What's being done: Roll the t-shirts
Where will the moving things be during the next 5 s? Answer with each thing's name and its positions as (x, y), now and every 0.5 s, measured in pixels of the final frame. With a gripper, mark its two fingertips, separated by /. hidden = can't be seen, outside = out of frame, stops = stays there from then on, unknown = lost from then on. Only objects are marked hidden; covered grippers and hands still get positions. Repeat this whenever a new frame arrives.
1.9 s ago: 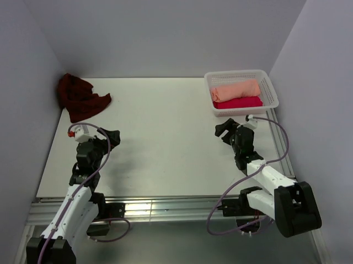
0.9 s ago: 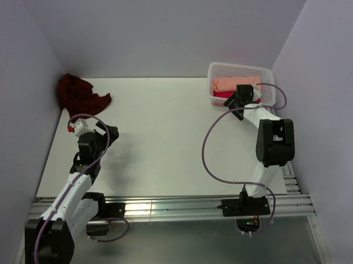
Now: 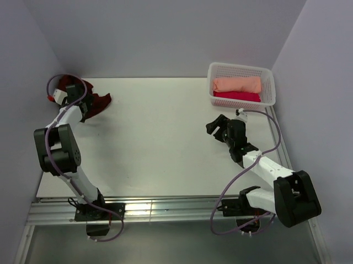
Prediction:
dark red t-shirt: (81, 98) (81, 98) (81, 97) (95, 98) (110, 100) (119, 108) (118, 112) (118, 114) (119, 115) (119, 115) (122, 111)
robot's left gripper: (83, 116)/(89, 102) (86, 122)/(90, 110) (87, 112)/(87, 112) (112, 101)/(112, 101) (116, 64)/(116, 64) (120, 81)/(120, 81) (120, 87)/(120, 87) (122, 88)/(122, 88) (123, 89)/(123, 89) (121, 90)/(121, 90) (112, 87)/(112, 87)
robot's right gripper: (207, 125)/(218, 130) (206, 123)/(216, 129) (205, 125)/(215, 130) (205, 125)/(215, 129) (207, 124)/(215, 128) (187, 128)/(195, 128) (148, 134)/(158, 129) (135, 139)/(146, 133) (128, 136)/(141, 131) (147, 137)/(147, 137) (156, 117)/(156, 117)

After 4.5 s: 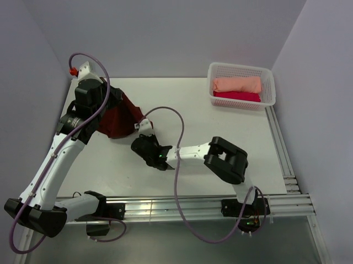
dark red t-shirt: (119, 116) (122, 110) (125, 105) (128, 102) (132, 110) (137, 117) (141, 125) (148, 129) (148, 108) (163, 117) (165, 119)
robot's left gripper: (120, 91)/(120, 91) (111, 87)/(111, 87) (108, 82)/(108, 82) (68, 60)/(68, 60) (93, 58)/(93, 58) (69, 75)/(69, 75) (79, 78)/(79, 78) (113, 68)/(113, 68) (127, 50)/(129, 49) (133, 84)/(149, 79) (151, 128)/(167, 129)
robot's right gripper: (149, 137)/(149, 137) (156, 116)/(156, 116) (157, 125)/(157, 125) (183, 85)/(183, 85) (189, 87)/(189, 87) (198, 101)/(198, 101) (203, 104)/(203, 104) (191, 82)/(191, 82) (192, 69)/(192, 69) (204, 76)/(204, 76) (204, 87)/(204, 87)

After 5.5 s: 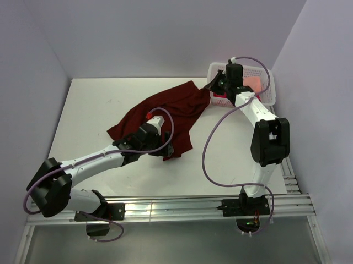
dark red t-shirt: (165, 119) (165, 119) (165, 119) (164, 118) (164, 113) (145, 109) (142, 110) (139, 120) (156, 139) stops
robot's left gripper: (159, 148)/(173, 150) (163, 157)/(172, 159) (165, 157)/(168, 157) (167, 154)/(167, 154) (150, 128)/(150, 128) (106, 96)/(106, 96) (96, 83)/(96, 83) (88, 98)/(88, 98) (96, 125)/(96, 125) (97, 127)/(97, 127) (98, 127)/(98, 127)
robot's right gripper: (207, 87)/(207, 87) (207, 88)/(207, 88) (207, 90)/(207, 90) (206, 89)/(206, 89) (212, 86)/(212, 86) (218, 88)/(218, 88) (216, 93)/(216, 93) (212, 116)/(212, 116) (208, 132)/(214, 141) (195, 155)/(199, 158) (191, 164)/(196, 166)

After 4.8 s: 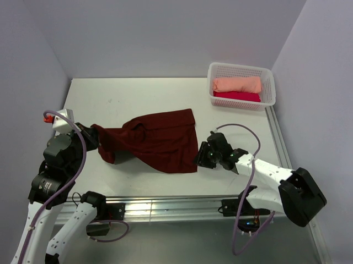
dark red t-shirt: (157, 140) (157, 140) (158, 141) (159, 142) (159, 143) (159, 143) (157, 141) (150, 135) (143, 128) (134, 116) (141, 123)
robot's left gripper: (98, 127)/(98, 127) (98, 127)/(98, 127) (98, 127)/(98, 127) (98, 128)/(98, 128) (98, 128)/(98, 128) (98, 128)/(98, 128) (98, 129)/(98, 129) (97, 129)/(97, 129) (107, 120)/(107, 120) (92, 83)/(92, 83) (49, 79)/(49, 79)
robot's right gripper: (192, 162)/(197, 164) (190, 166)/(190, 166) (196, 167)/(196, 167) (200, 173)/(200, 173) (201, 173)/(206, 176) (197, 173)/(203, 177) (195, 173)/(196, 174) (195, 171)/(195, 171) (196, 140)/(196, 140) (194, 103)/(194, 103) (214, 81)/(214, 81)

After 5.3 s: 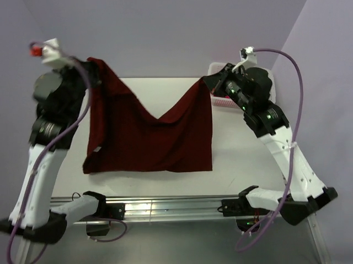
dark red t-shirt: (148, 133) (140, 87) (139, 109) (149, 138) (156, 151) (156, 137) stops
robot's left gripper: (94, 60)/(94, 60) (62, 47)/(62, 47) (21, 68)/(21, 68) (99, 86)/(99, 86) (115, 95)/(115, 95) (107, 87)/(120, 79) (115, 102)/(126, 97) (120, 111)/(127, 108) (126, 114)/(131, 113) (126, 119)/(128, 118) (124, 120)/(124, 120)
robot's right gripper: (205, 77)/(205, 77) (216, 63)/(216, 63) (243, 75)/(243, 75) (204, 98)/(204, 98) (193, 94)/(193, 94) (197, 76)/(207, 86) (208, 112)/(213, 115) (219, 135)/(219, 135) (219, 145)/(219, 145) stops

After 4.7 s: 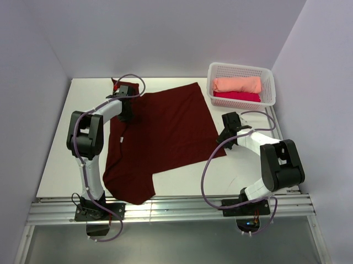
dark red t-shirt: (156, 137) (155, 137) (153, 136) (152, 133) (151, 132) (151, 132) (151, 132) (152, 129) (153, 126) (153, 123) (153, 122)
robot's left gripper: (126, 121)/(127, 121) (113, 119)/(113, 119) (89, 103)/(91, 103) (78, 122)/(89, 116) (87, 116)/(97, 106) (102, 140)/(110, 131) (107, 153)/(114, 144) (112, 155)/(118, 147) (114, 138)/(119, 130) (113, 130)/(118, 123) (109, 138)/(116, 130)
robot's right gripper: (220, 145)/(220, 145) (220, 144)/(220, 144) (221, 144)/(221, 144) (221, 144)/(221, 144) (220, 143)/(220, 143) (216, 142)/(217, 143) (195, 146)/(200, 147) (203, 145)/(206, 146) (208, 139)/(211, 141) (206, 130)/(208, 131) (205, 126)/(210, 129)

